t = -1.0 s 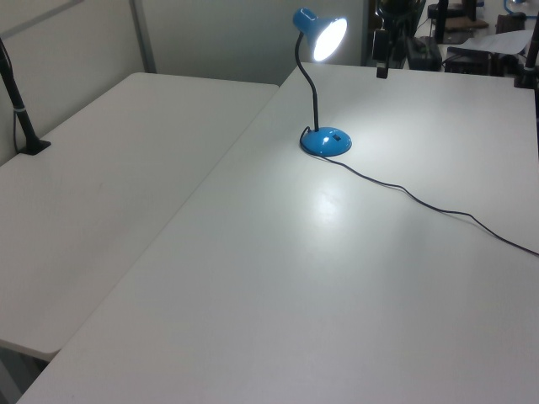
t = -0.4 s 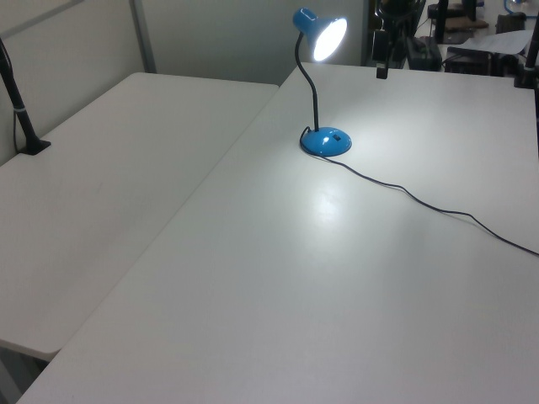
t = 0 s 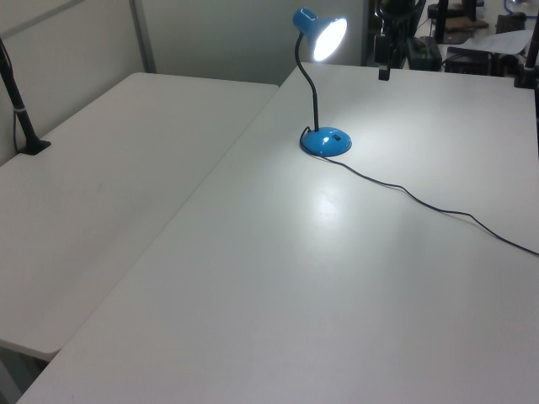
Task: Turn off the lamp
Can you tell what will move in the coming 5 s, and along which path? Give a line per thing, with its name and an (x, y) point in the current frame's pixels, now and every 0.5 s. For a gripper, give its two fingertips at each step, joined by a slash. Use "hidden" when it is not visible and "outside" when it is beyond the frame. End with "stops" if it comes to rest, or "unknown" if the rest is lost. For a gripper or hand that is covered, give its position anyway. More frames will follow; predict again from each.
gripper: (394, 67)/(384, 79) (389, 78)/(389, 78) (392, 79)/(392, 79) (376, 95)/(376, 95) (359, 114)/(359, 114) (347, 126)/(347, 126) (344, 132)/(344, 132) (341, 133)/(341, 133) (340, 138)/(340, 138) stops

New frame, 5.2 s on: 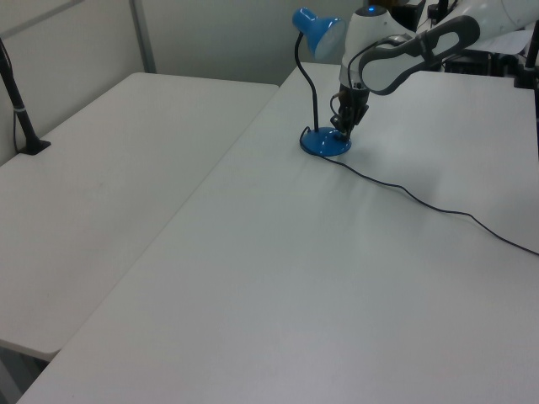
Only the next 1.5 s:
gripper: (346, 140)/(346, 140) (367, 117)/(366, 117) (373, 98)/(373, 99) (387, 81)/(378, 94)

